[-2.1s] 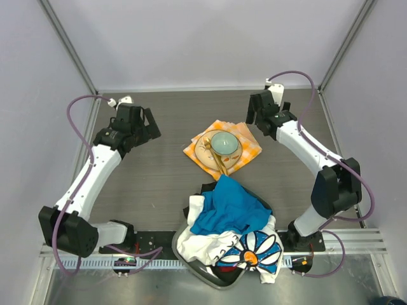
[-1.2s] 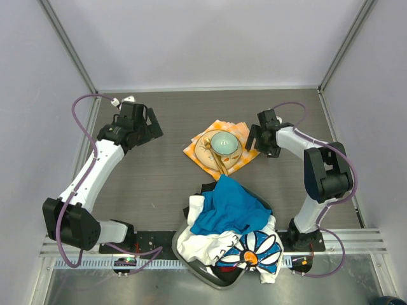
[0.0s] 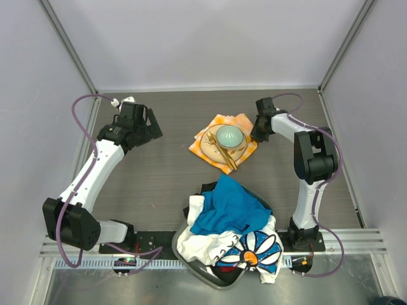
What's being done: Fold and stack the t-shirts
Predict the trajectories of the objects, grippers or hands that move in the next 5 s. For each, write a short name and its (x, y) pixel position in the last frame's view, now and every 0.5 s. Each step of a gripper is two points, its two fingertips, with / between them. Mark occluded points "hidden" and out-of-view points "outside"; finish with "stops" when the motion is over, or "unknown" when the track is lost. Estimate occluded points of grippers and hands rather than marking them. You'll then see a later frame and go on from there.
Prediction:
orange checkered cloth: (225, 142) (238, 130) (251, 118) (261, 108) (261, 108) (261, 108) (261, 108) (262, 108) (263, 108) (264, 108) (273, 106)
beige patterned plate: (223, 144) (236, 130) (248, 118) (258, 107) (258, 107) (258, 107) (258, 107) (259, 107) (259, 107) (260, 107) (269, 106)
pale green bowl: (230, 137) (242, 124) (255, 112) (265, 102) (265, 102) (265, 102) (265, 102) (266, 103) (267, 103) (267, 103) (276, 102)
gold cutlery: (222, 151) (233, 137) (244, 123) (253, 111) (253, 111) (253, 111) (253, 111) (252, 112) (252, 112) (252, 112) (260, 110)
robot's right gripper: (255, 141)/(255, 141) (269, 126)/(269, 126) (283, 119)/(283, 119) (287, 112)/(296, 123) (291, 121)/(304, 132) (259, 128)/(275, 134) (241, 131)/(259, 134) (232, 116)/(248, 120) (223, 110)/(239, 114) (219, 114)/(233, 118) (226, 110)/(240, 115)

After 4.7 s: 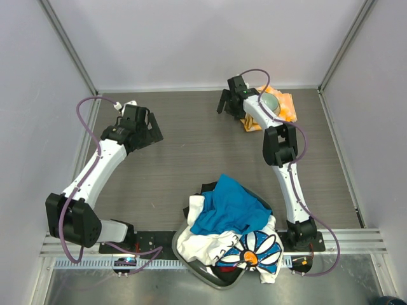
orange checkered cloth: (265, 108) (278, 105) (290, 105) (298, 104) (298, 104) (298, 104) (298, 104) (298, 103) (297, 101) stops
beige patterned plate: (260, 107) (273, 105) (286, 104) (293, 103) (293, 103) (293, 103) (293, 103) (293, 102) (293, 99) stops
pale green bowl: (267, 103) (280, 101) (293, 100) (301, 99) (301, 99) (301, 99) (300, 99) (300, 98) (300, 95) stops
gold cutlery: (252, 112) (264, 109) (276, 107) (283, 106) (283, 106) hidden (283, 106) (283, 105) (284, 102) hidden hidden
robot's right gripper: (220, 113)/(235, 118) (232, 108)/(247, 113) (251, 102)/(264, 109) (253, 100)/(267, 107) (247, 105)/(263, 110) (273, 122)/(291, 127) (294, 133)/(310, 142) (292, 126)/(306, 136) (295, 121)/(308, 131) (295, 120)/(309, 131) (249, 110)/(269, 116)

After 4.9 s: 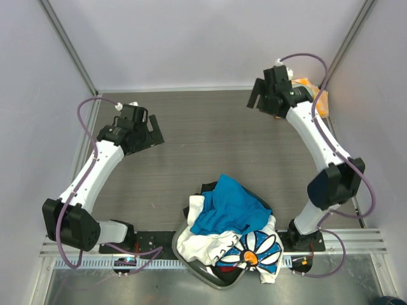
gray plastic bin: (223, 236) (223, 236) (223, 236) (223, 236) (223, 236) (219, 226) (209, 195) (202, 164) (197, 139) stops
blue t-shirt: (230, 209) (230, 209) (228, 210) (227, 210) (226, 210) (221, 200) (210, 172) (203, 144) (200, 120) stops
white daisy-print t-shirt: (230, 243) (230, 243) (230, 242) (230, 242) (230, 242) (227, 231) (217, 200) (212, 167) (209, 139) stops
red t-shirt: (230, 250) (230, 250) (230, 250) (230, 250) (230, 250) (226, 239) (216, 207) (208, 172) (203, 144) stops
black t-shirt: (218, 231) (218, 231) (218, 231) (218, 231) (218, 231) (214, 221) (204, 192) (197, 162) (193, 137) stops
robot's left gripper: (140, 148)/(161, 141) (144, 161)/(165, 153) (149, 174)/(169, 165) (150, 175)/(170, 165) (150, 174)/(170, 165) (146, 166)/(167, 158) (145, 162)/(166, 153) (143, 161)/(164, 152) (143, 158)/(164, 149) stops
robot's right gripper: (253, 106)/(273, 112) (238, 168)/(258, 170) (241, 204)/(261, 204) (241, 212)/(250, 211) (242, 211)/(242, 211) (239, 206)/(240, 206) (229, 181)/(230, 181) (213, 126)/(213, 126) (207, 115)/(223, 118) (207, 113)/(224, 114) (216, 129)/(216, 129)

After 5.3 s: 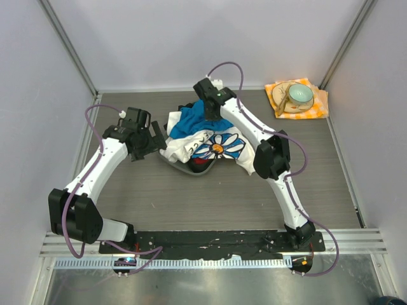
blue t-shirt: (200, 119) (229, 108) (294, 176) (281, 185) stops
white daisy-print t-shirt: (209, 139) (209, 139) (209, 139) (209, 139) (209, 139) (209, 139) (208, 139) (207, 137) (197, 129) (188, 128) (190, 134)
robot's left gripper: (144, 157)/(165, 148) (146, 158)/(166, 149) (149, 150)/(169, 141) (173, 144)/(193, 137) (214, 148)/(236, 149) (212, 146)/(229, 148) (218, 148)/(221, 149) (219, 146)/(219, 146) (191, 116)/(192, 116) (179, 122)/(179, 122) (192, 141)/(192, 141)
robot's right gripper: (214, 119)/(214, 119) (259, 82)/(259, 82) (283, 125)/(284, 125) (258, 141)/(281, 143) (255, 148)/(278, 151) (258, 149)/(281, 152) (259, 153)/(283, 156) (259, 153)/(282, 156) stops

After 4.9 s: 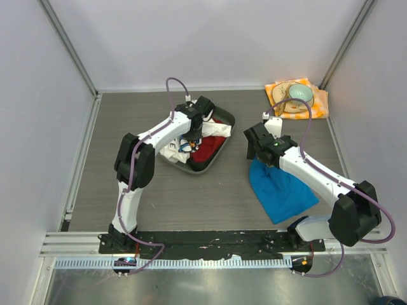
gray plastic bin: (197, 139) (197, 139) (197, 139) (197, 139) (197, 139) (194, 137) (177, 131) (146, 125) (135, 119) (124, 113) (118, 113)
white daisy-print t-shirt: (190, 134) (190, 134) (190, 134) (190, 130) (190, 130) (188, 128) (168, 124) (136, 115) (124, 109) (113, 105) (108, 106)
red t-shirt: (203, 142) (203, 142) (203, 142) (203, 142) (203, 142) (200, 141) (185, 137) (159, 129) (148, 122) (138, 116) hidden
black t-shirt: (193, 137) (193, 137) (193, 137) (193, 137) (193, 137) (190, 135) (172, 131) (141, 125) (130, 118) (119, 113) (114, 113)
robot's left gripper: (192, 141)/(192, 141) (184, 133)/(205, 134) (204, 132)/(227, 135) (208, 144)/(229, 149) (210, 149)/(230, 154) (209, 149)/(220, 150) (197, 141)/(203, 142) (169, 130)/(173, 130) (157, 120)/(160, 121) (148, 114)/(151, 114) (132, 112)/(135, 112)
robot's right gripper: (256, 154)/(279, 157) (255, 154)/(278, 157) (255, 154)/(278, 157) (256, 154)/(279, 157) (256, 154)/(279, 157) (257, 155)/(280, 158) (254, 156)/(277, 159) (248, 155)/(270, 158) (244, 154)/(266, 157) (242, 155)/(264, 158) (240, 157)/(262, 160)

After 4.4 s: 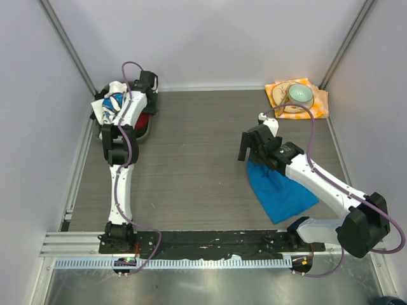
gray plastic bin: (125, 113) (119, 113) (112, 112) (106, 112) stops
blue t-shirt: (280, 186) (280, 186) (280, 186) (280, 186) (280, 186) (277, 184) (251, 174) (233, 186) (230, 196) (228, 201) (226, 204)
white daisy-print t-shirt: (114, 105) (109, 106) (104, 107) (99, 109) stops
red t-shirt: (138, 116) hidden hidden hidden (119, 112) stops
black t-shirt: (120, 113) (115, 113) (110, 113) (105, 112) stops
robot's left gripper: (149, 114)/(152, 115) (134, 112)/(137, 112) (125, 112)/(143, 108) (149, 95)/(172, 92) (182, 158)/(204, 159) (190, 172)/(212, 174) (188, 168)/(210, 171) (180, 163)/(203, 164) (176, 157)/(200, 159) (172, 161)/(196, 162) (166, 160)/(190, 162)
robot's right gripper: (242, 155)/(264, 158) (240, 157)/(262, 159) (238, 159)/(260, 161) (237, 149)/(260, 150) (252, 155)/(274, 154) (259, 152)/(260, 152) (244, 98)/(246, 98) (254, 153)/(278, 152) (240, 160)/(264, 160) (221, 185)/(242, 184) (200, 183)/(220, 180)

